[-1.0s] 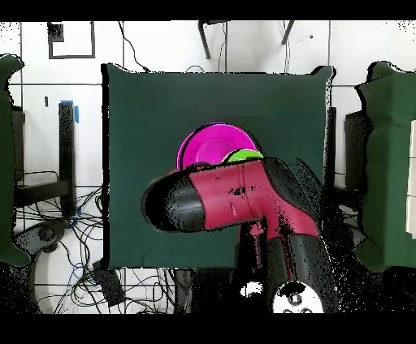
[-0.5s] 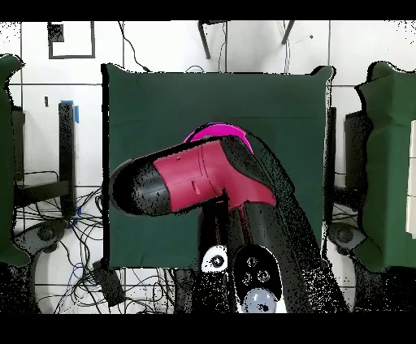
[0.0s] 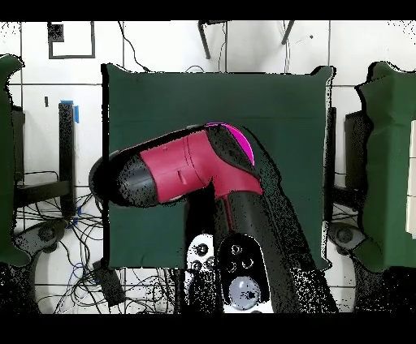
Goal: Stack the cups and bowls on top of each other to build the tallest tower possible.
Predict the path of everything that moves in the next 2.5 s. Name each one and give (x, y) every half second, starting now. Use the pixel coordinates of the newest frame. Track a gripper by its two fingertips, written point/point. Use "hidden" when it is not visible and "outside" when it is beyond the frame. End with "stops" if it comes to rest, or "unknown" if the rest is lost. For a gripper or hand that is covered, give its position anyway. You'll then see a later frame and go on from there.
large pink bowl: (220, 162) (220, 162) (220, 162) (215, 168) (187, 197) (148, 226)
small green bowl: hidden hidden hidden hidden (180, 209) (113, 270)
gripper: (190, 154)/(190, 154) (194, 154)/(194, 154) (200, 158)/(200, 158) (194, 162)/(209, 162) (199, 164)/(214, 163) (204, 166)/(219, 165)

